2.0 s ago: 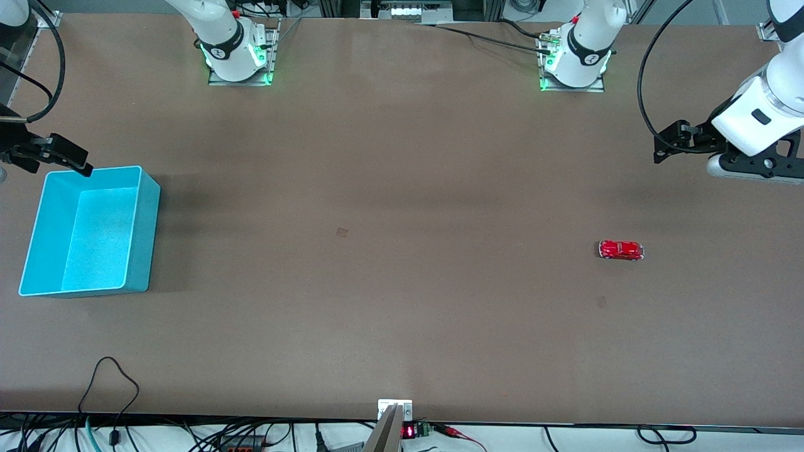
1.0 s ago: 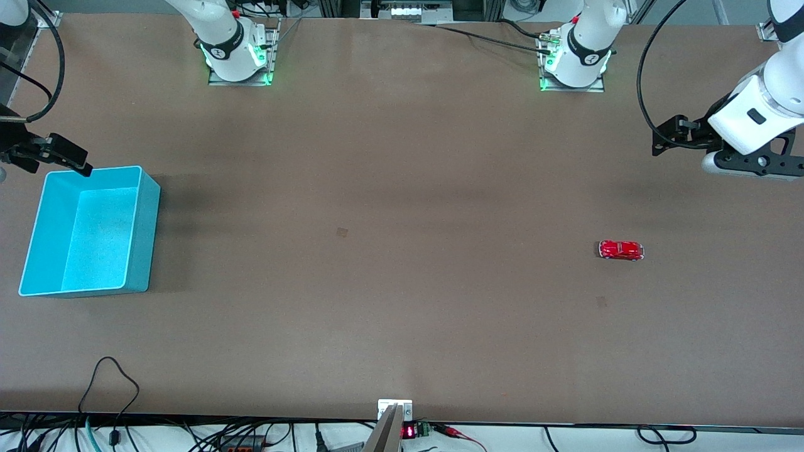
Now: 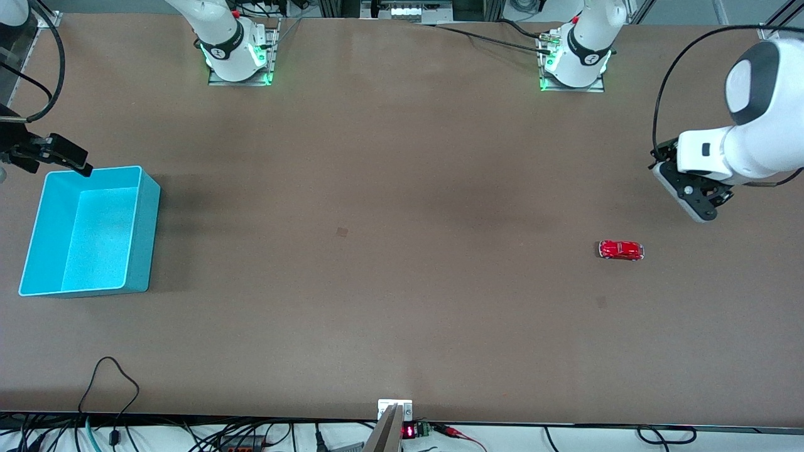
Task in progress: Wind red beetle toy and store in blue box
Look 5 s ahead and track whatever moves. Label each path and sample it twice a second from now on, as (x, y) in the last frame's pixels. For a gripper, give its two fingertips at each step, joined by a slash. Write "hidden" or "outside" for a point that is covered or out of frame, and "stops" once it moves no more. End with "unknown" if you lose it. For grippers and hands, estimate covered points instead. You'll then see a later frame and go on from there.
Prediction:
red beetle toy car: (621, 250) (621, 250) (621, 250) (621, 251) (621, 252) (622, 254) (632, 252) (643, 250) (665, 245) (677, 244) (665, 243)
robot's left gripper: (653, 167)/(682, 198) (631, 198)/(649, 232) (628, 223)/(638, 255) (631, 232)/(640, 263) (627, 239)/(634, 265) (626, 245)/(630, 260) (627, 245)/(630, 260) (647, 242)/(652, 257) (671, 237)/(675, 251) (683, 236)/(688, 250) (684, 232)/(692, 255)

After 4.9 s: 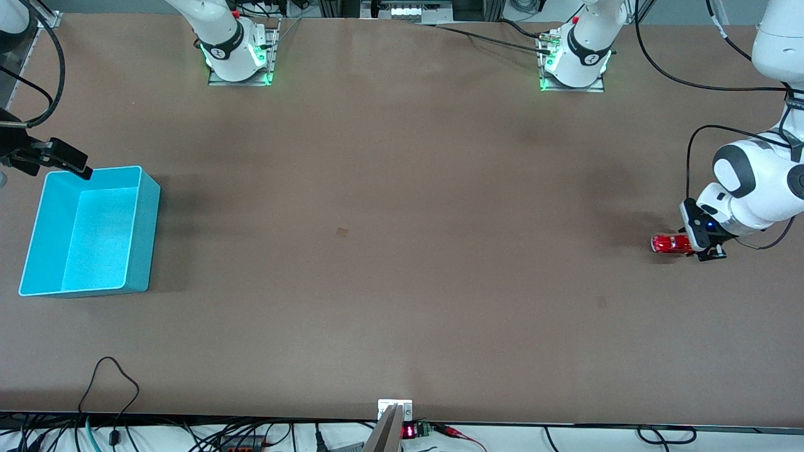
red beetle toy car: (673, 244) (595, 241) (443, 235) (340, 230) (238, 225) (178, 222) stops
robot's left gripper: (683, 233)/(690, 253) (690, 225)/(701, 257) (702, 206)/(716, 240) (717, 187)/(735, 221) (723, 172)/(746, 207) (714, 161)/(741, 194) (694, 153)/(730, 178) (662, 152)/(707, 164) (651, 152)/(700, 155) (671, 183)/(721, 181) (682, 195)/(730, 191)
robot's right gripper: (39, 172)/(87, 175) (39, 172)/(87, 175) (39, 172)/(87, 175) (39, 172)/(87, 175) (39, 172)/(87, 175) (39, 172)/(87, 175) (40, 173)/(88, 176) (45, 179)/(92, 182) (82, 194)/(126, 196) (110, 224)/(150, 214) (141, 233)/(166, 205)

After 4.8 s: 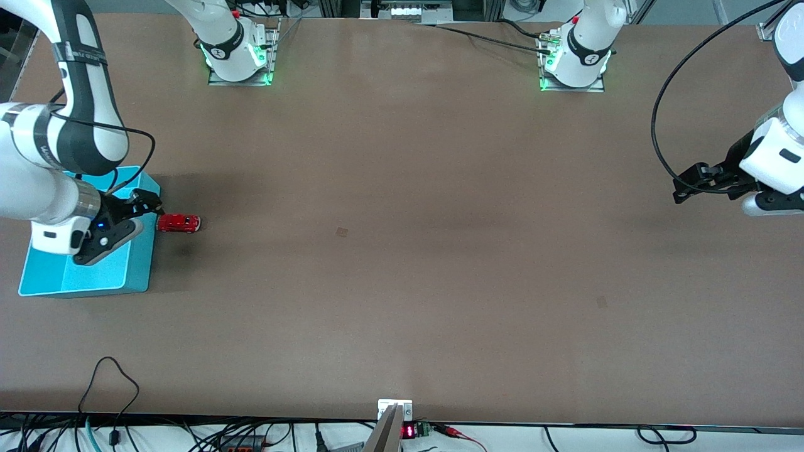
red beetle toy car: (178, 222) (178, 222) (178, 222) (178, 222) (178, 223) (179, 230) (169, 248) (124, 242) (102, 233) (105, 234) (115, 239)
robot's left gripper: (678, 198)/(727, 195) (676, 167)/(725, 165) (673, 158)/(722, 157) stops
robot's right gripper: (127, 234)/(160, 212) (155, 232)/(172, 200) (169, 233)/(177, 200) (173, 233)/(179, 201) (179, 233)/(182, 206) (178, 239)/(182, 224) (166, 255)/(180, 243) (113, 246)/(130, 241) (84, 235)/(101, 235) (108, 233)/(123, 234) (108, 241)/(124, 242)

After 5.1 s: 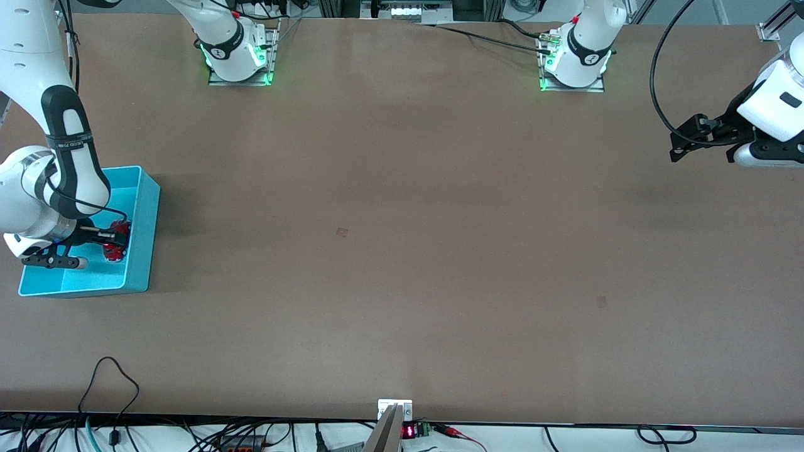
robot's right gripper: (107, 241)/(125, 243) (85, 247)/(118, 248) (62, 240)/(100, 242) (68, 202)/(108, 205) (32, 175)/(78, 180) (41, 167)/(88, 170) (44, 162)/(90, 165) (28, 155)/(74, 160) (39, 158)/(85, 162) (53, 157)/(99, 160) (50, 153)/(97, 155)

